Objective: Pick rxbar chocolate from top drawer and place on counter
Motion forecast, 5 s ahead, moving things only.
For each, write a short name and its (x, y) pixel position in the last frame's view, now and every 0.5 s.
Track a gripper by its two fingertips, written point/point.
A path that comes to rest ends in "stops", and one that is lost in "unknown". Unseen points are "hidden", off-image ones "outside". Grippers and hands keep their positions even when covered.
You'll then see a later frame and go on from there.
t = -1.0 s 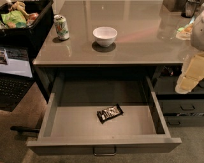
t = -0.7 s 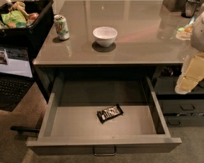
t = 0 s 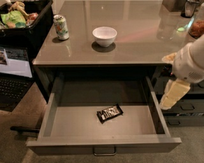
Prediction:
black rxbar chocolate bar: (110, 114) (110, 114) (110, 114) (110, 114) (110, 114) (110, 114) (110, 114) (110, 113) (111, 113) (115, 105) (119, 98)
robot gripper with yellow fingers: (163, 108)/(163, 60) (148, 115)/(148, 73) (136, 120)/(135, 83) (126, 123)/(122, 87) (113, 124)/(108, 89) (112, 125)/(108, 93) (110, 126)/(108, 97) (109, 124)/(107, 101) (107, 117)/(106, 106) (111, 110)/(110, 98) (114, 103)/(113, 90)

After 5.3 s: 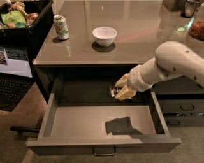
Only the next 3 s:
black rxbar chocolate bar: (121, 93) (121, 74) (121, 55) (118, 52) (118, 54) stops
robot gripper with yellow fingers: (116, 98)/(116, 85) (116, 79)/(116, 66) (115, 60)/(116, 46) (112, 56)/(113, 44) (112, 58)/(113, 48) (113, 58)/(115, 48) (113, 57)/(116, 45)

